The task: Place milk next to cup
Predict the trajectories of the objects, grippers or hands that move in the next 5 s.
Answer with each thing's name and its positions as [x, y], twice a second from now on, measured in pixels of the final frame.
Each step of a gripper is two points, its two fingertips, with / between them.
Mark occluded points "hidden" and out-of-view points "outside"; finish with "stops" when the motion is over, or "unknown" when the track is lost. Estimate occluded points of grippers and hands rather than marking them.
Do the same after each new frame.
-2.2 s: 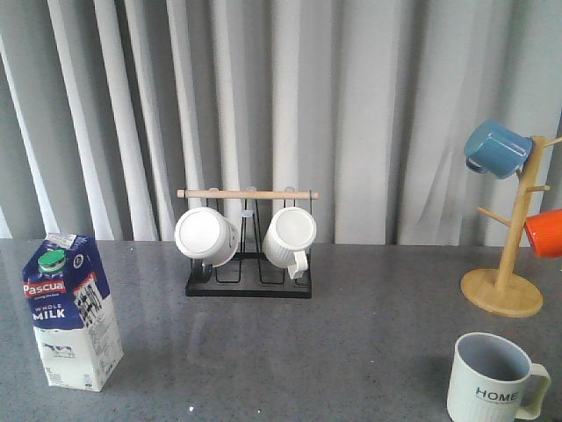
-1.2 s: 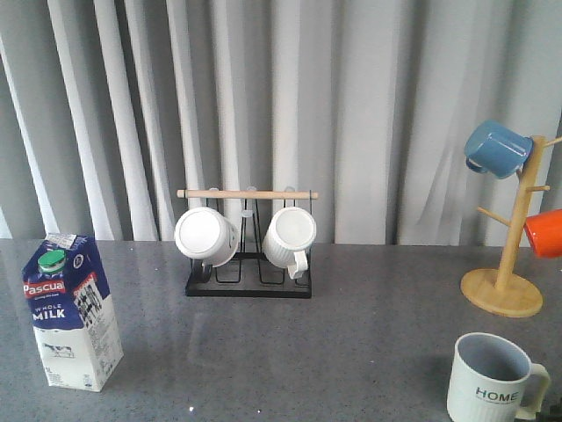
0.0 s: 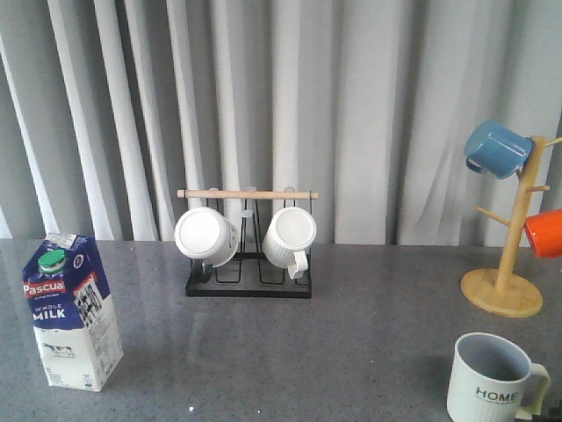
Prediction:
white HOME mug: [493, 380] [493, 380] [493, 380] [491, 378] [449, 341] [394, 358] [340, 388] [336, 389] stops
robot's right gripper: outside outside outside [533, 409]/outside [510, 364]/[513, 364] [385, 381]/[387, 380] [374, 401]/[378, 400] [371, 416]/[399, 409] [425, 418]/[457, 411] outside outside

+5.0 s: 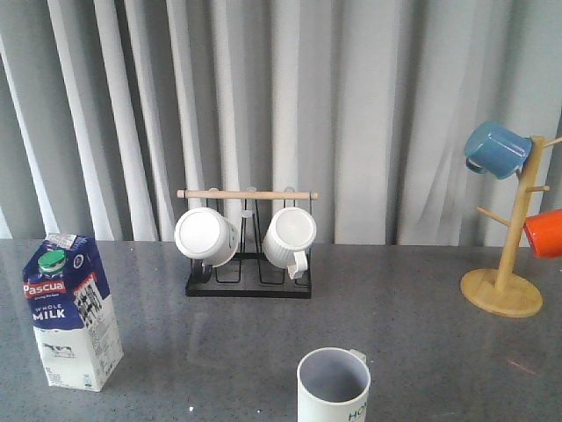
blue and white milk carton: [74, 313] [74, 313] [74, 313] [74, 313] [74, 313] [74, 313] [74, 313] [74, 313] [74, 313] [73, 313] [81, 300]
robot's left gripper: outside outside outside outside outside/[48, 164] outside/[48, 188] [11, 224]/[60, 227] [23, 243]/[70, 246] [37, 265]/[80, 270] [48, 287]/[86, 291] [60, 285]/[87, 288]

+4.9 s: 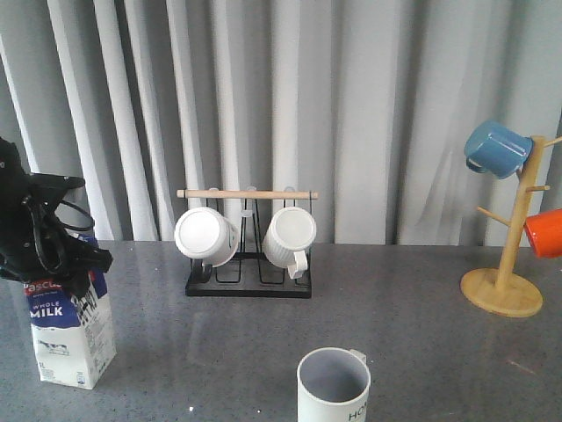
blue and white milk carton: [70, 311] [128, 255] [198, 281] [231, 313] [234, 330] [238, 338] [243, 341] stops
robot's left gripper: [55, 287]/[83, 290] [101, 236]/[126, 231] [196, 252]/[220, 250] [215, 297]/[241, 298] [216, 310]/[241, 312] [213, 310]/[245, 312] [217, 305]/[251, 305] [196, 234]/[222, 234] [72, 122]/[72, 122] outside outside

